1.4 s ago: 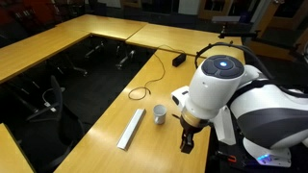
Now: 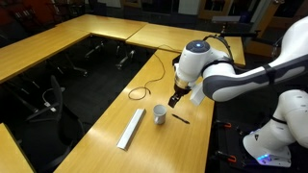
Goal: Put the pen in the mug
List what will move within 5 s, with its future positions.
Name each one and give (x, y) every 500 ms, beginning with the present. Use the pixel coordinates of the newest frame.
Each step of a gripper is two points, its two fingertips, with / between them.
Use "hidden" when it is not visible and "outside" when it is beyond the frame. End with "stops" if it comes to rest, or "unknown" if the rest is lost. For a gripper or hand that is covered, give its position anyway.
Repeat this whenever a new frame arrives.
black pen: (181, 119) (181, 119) (181, 119) (181, 119) (181, 119) (181, 118) (182, 117) (186, 118) (183, 115) (178, 113) (173, 112)
gripper: (181, 96)/(172, 106) (191, 100)/(184, 110) (193, 103)/(187, 114) (191, 103)/(184, 113) (185, 111)/(180, 119) (183, 114)/(179, 121) (182, 116)/(181, 118) (186, 117)/(185, 118) (182, 115)/(181, 116) (174, 116)/(172, 117) (174, 111)/(172, 111)

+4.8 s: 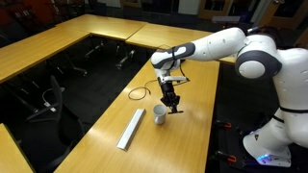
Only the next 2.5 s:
black pen: (176, 112) (168, 112) (163, 111) (160, 110) stops
gripper: (175, 113)/(174, 114) (169, 110)/(167, 111) (164, 111)/(162, 112) (162, 107)/(156, 110) (155, 98)/(145, 104) (153, 90)/(144, 98)

